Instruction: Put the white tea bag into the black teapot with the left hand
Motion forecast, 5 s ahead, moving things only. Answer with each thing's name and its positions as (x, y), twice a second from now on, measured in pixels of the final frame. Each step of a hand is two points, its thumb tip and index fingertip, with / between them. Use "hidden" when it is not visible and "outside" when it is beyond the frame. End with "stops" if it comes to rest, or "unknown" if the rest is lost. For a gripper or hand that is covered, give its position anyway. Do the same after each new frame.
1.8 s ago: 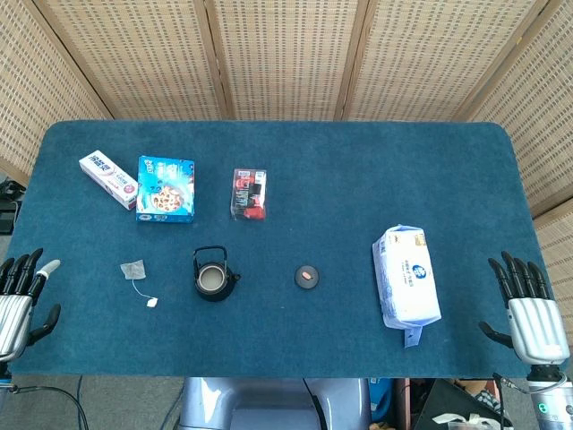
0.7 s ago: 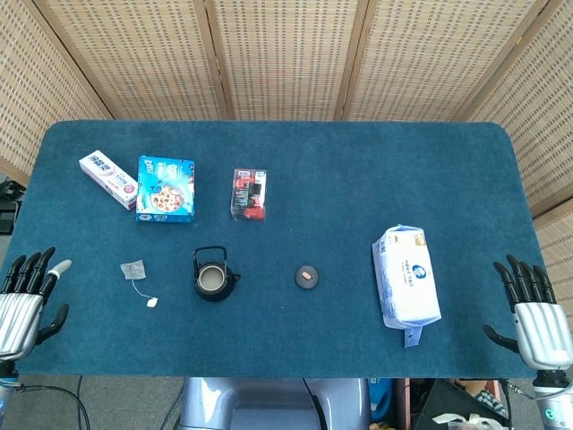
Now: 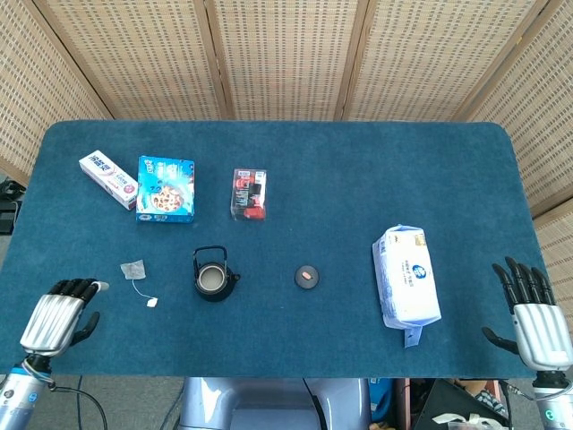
left robot hand: (98, 313)/(107, 286) (120, 312)/(130, 289) (140, 313)/(147, 293) (147, 314)/(151, 296) (149, 311)/(153, 297) (153, 309)/(155, 298) (155, 308)/(155, 299) (155, 306)/(155, 300) (157, 305)/(156, 303) (157, 307)/(155, 305) (156, 299)/(153, 297)
right robot hand: (483, 329)/(494, 265) (486, 331)/(497, 268) (488, 334)/(500, 270) (492, 336)/(505, 271) (495, 338)/(509, 273) (499, 340)/(513, 275) (500, 340)/(515, 276) stops

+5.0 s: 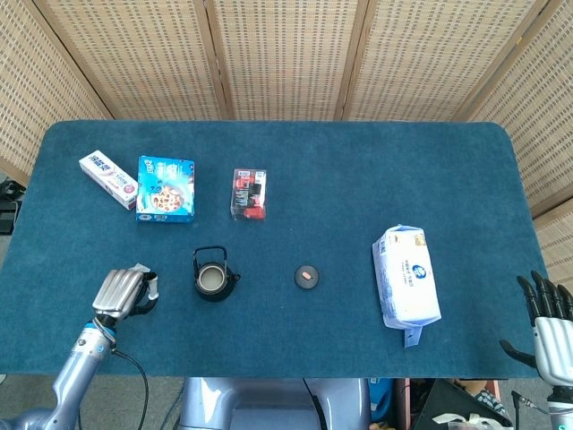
white tea bag with string and tag: (141, 276) (167, 288) (188, 289) (203, 281) (207, 278) (208, 279) (205, 282) (204, 284) (209, 280) stops
left robot hand: (156, 299)/(153, 297) (154, 287)/(150, 285) (171, 280)/(167, 278) (193, 276)/(190, 272) (196, 279)/(193, 276) (191, 288)/(187, 285) (181, 299)/(177, 297) (179, 300)/(175, 297) (179, 298)/(187, 277) (177, 297)/(192, 258) (182, 291)/(207, 260)

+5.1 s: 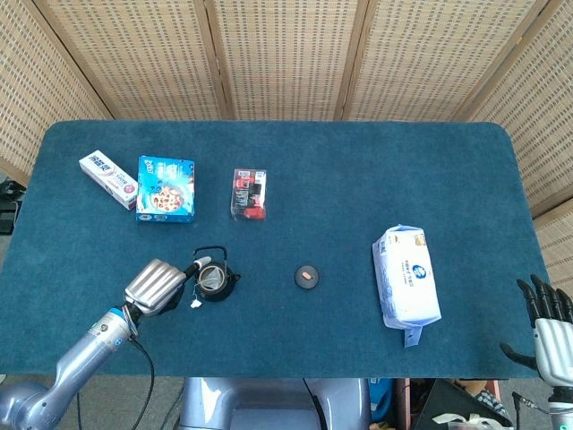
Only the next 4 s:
left robot hand: (183, 290)/(209, 260) (193, 303)/(213, 279) (194, 305)/(213, 282) (196, 304)/(213, 282) (194, 302)/(210, 280) (168, 288)/(188, 259) (117, 283)/(133, 245) (90, 299)/(103, 260) (83, 298)/(97, 259)
right robot hand: (501, 344)/(518, 280) (502, 346)/(521, 282) (503, 346)/(521, 282) (504, 347)/(522, 283) (503, 347)/(522, 283) (500, 343)/(517, 279) (492, 337)/(507, 273) (483, 334)/(497, 271) (482, 333)/(495, 270)

